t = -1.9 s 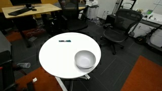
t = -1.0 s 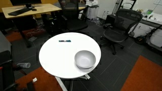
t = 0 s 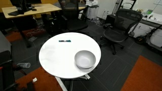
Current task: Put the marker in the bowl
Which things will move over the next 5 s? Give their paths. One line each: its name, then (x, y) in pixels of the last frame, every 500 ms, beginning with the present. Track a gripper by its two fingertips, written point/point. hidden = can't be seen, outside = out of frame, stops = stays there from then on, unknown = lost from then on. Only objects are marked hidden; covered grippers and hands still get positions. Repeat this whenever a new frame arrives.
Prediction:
gripper: (23, 14)/(25, 11) (33, 16)/(36, 13) (41, 23)/(44, 19) (49, 28)/(52, 24) (56, 32)/(58, 28) (59, 34)/(60, 30) (60, 35)/(61, 31) (62, 37)/(63, 33) (62, 39)/(63, 35) (63, 40)/(65, 36) (64, 42)/(66, 38)

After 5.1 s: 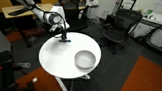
teal marker: (65, 41) (66, 40) (68, 41) (71, 40) (74, 42) (77, 46) (81, 51) (84, 53) (87, 53) (86, 57) (84, 62)
gripper: (65, 42)/(66, 38) (66, 41)/(66, 40) (68, 42)/(68, 41) (71, 42)/(71, 40) (74, 42)/(75, 40) (77, 47)/(77, 46) (80, 53)/(81, 52) (86, 54)/(86, 53) (87, 55)/(88, 54) (87, 57)/(88, 54) (88, 58)/(89, 51)

